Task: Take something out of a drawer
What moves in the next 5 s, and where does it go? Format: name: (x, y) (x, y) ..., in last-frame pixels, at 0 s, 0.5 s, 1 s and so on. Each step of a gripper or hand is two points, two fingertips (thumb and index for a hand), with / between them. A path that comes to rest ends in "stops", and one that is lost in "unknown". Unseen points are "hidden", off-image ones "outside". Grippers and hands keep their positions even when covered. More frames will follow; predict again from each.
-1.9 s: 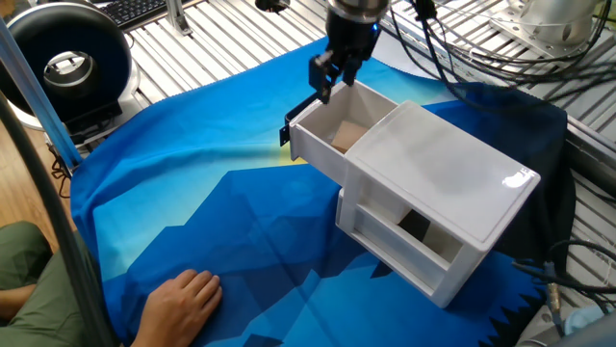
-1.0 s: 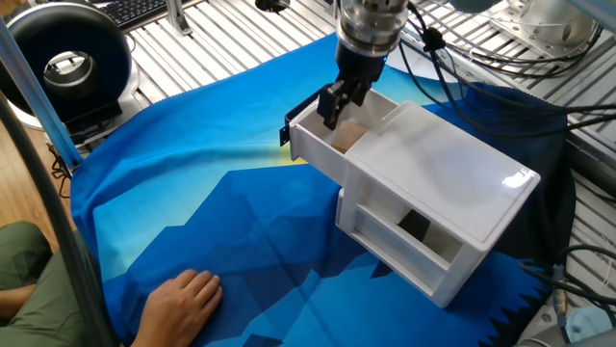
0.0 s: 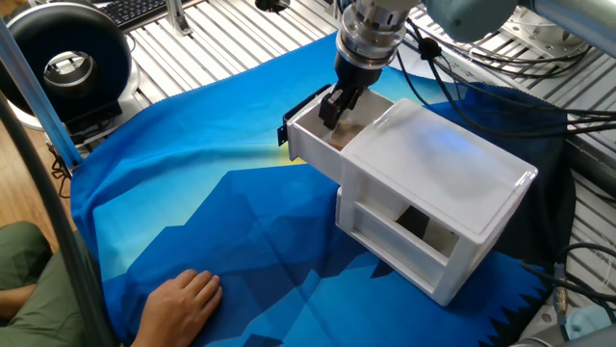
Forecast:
hand on the right: (170, 283)/(193, 271) (170, 283)/(193, 271) (182, 262)/(209, 247) (188, 264)/(213, 248) (190, 270)/(213, 255) stops
gripper: (325, 132)/(343, 116) (329, 122)/(340, 113) (332, 117)/(343, 109) (329, 123)/(354, 100) (330, 137)/(354, 112) (329, 139)/(350, 116) (331, 137)/(354, 111) (335, 128)/(358, 101) (330, 131)/(354, 102) (325, 139)/(348, 110) (321, 145)/(343, 115)

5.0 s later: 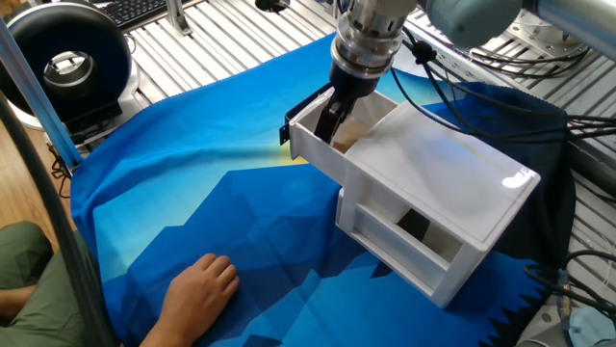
wooden cube: (351, 143) (351, 143) (351, 143) (346, 139) (349, 138) (350, 139) (352, 140) (350, 141) (349, 126) (354, 99) (355, 80)
hand on the left: outside (33, 291)/(38, 282) (5, 247)/(7, 230) (3, 248)/(4, 228) (34, 242)/(38, 225) (28, 239)/(31, 223) (27, 238)/(30, 223) (27, 238)/(30, 223) (27, 238)/(30, 223) (30, 235)/(32, 222) (30, 234)/(32, 221)
hand on the right: (190, 270)/(213, 254) (190, 270)/(213, 254) (190, 270)/(213, 254) (190, 270)/(213, 254) (190, 270)/(213, 254) (190, 270)/(213, 254) (190, 270)/(213, 254) (190, 270)/(213, 254) (190, 269)/(214, 253) (298, 104)/(325, 83) (294, 104)/(315, 88)
gripper: (320, 147)/(342, 117) (318, 136)/(327, 127) (308, 131)/(323, 116) (314, 127)/(336, 101) (334, 140)/(355, 111) (335, 149)/(356, 119) (340, 156)/(357, 135) (337, 154)/(355, 134) (339, 135)/(359, 115) (344, 106)/(365, 85) (347, 83)/(369, 60)

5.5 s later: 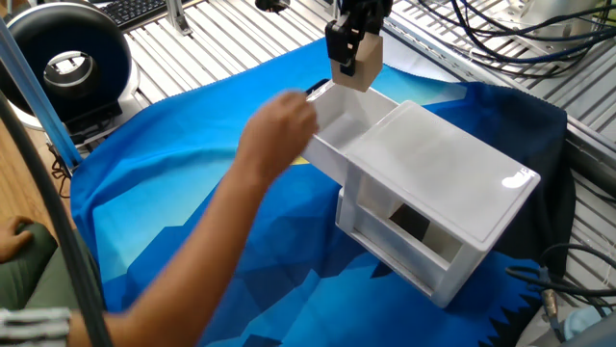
wooden cube: (356, 62) (357, 59) (358, 57) (349, 59) (343, 60) (349, 60) (372, 70) (391, 90) (400, 109) (400, 122) (397, 128)
hand on the left: (31, 233)/(33, 221) (46, 232)/(47, 217) (47, 236)/(47, 220) (22, 283)/(29, 265) (20, 305)/(25, 297) (24, 301)/(32, 291) (27, 298)/(38, 286) (26, 300)/(40, 286) (26, 298)/(39, 286) (25, 298)/(34, 288) (25, 297)/(34, 288)
hand on the right: (289, 103)/(304, 93) (232, 246)/(257, 228) (231, 326)/(263, 314) (231, 325)/(263, 313) (231, 324)/(263, 313) (233, 320)/(264, 309) (237, 313)/(266, 305) stops
gripper: (347, 76)/(369, 52) (348, 72)/(370, 49) (346, 71)/(369, 48) (336, 72)/(361, 50) (330, 72)/(355, 51) (341, 69)/(367, 50) (364, 84)/(390, 64) (383, 106)/(408, 86) (387, 124)/(412, 105) (387, 134)/(411, 114) (384, 136)/(407, 116)

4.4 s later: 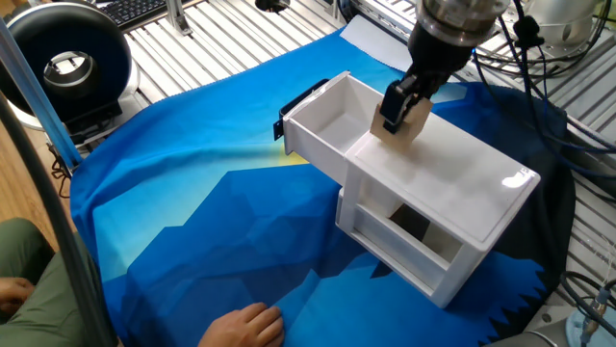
hand on the left: (25, 298)/(35, 288) (25, 297)/(34, 288) (26, 299)/(35, 289) (26, 300)/(33, 290) (22, 301)/(30, 289) (36, 255)/(43, 237) (46, 245)/(50, 228) (53, 237)/(54, 221) (42, 236)/(45, 222) (32, 234)/(37, 224) (33, 234)/(38, 224)
hand on the right: (237, 313)/(266, 305) (237, 313)/(266, 305) (237, 313)/(266, 305) (237, 313)/(266, 305) (237, 313)/(266, 305) (237, 313)/(266, 305) (237, 313)/(266, 305) (234, 313)/(262, 305) (219, 312)/(246, 307) (204, 311)/(229, 308) (204, 311)/(229, 308)
gripper: (387, 131)/(412, 112) (385, 136)/(409, 117) (386, 136)/(408, 115) (394, 140)/(419, 109) (398, 139)/(422, 107) (407, 122)/(430, 90) (406, 88)/(424, 67) (383, 55)/(383, 54) (356, 45)/(357, 44) (363, 50)/(373, 37) (371, 41)/(371, 40)

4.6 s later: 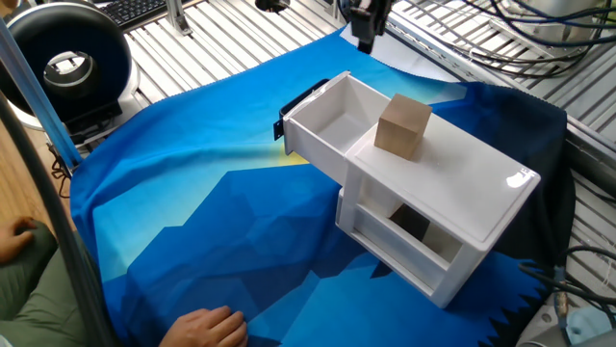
gripper: (366, 52)/(378, 36) (370, 39)/(370, 39) (356, 37)/(356, 36) (357, 33)/(358, 33) (366, 32)/(366, 31) (363, 30)/(363, 29) (352, 28)/(352, 27) (363, 32)/(364, 31) (364, 33)/(364, 33) (346, 58)/(346, 57) (352, 74)/(357, 70)

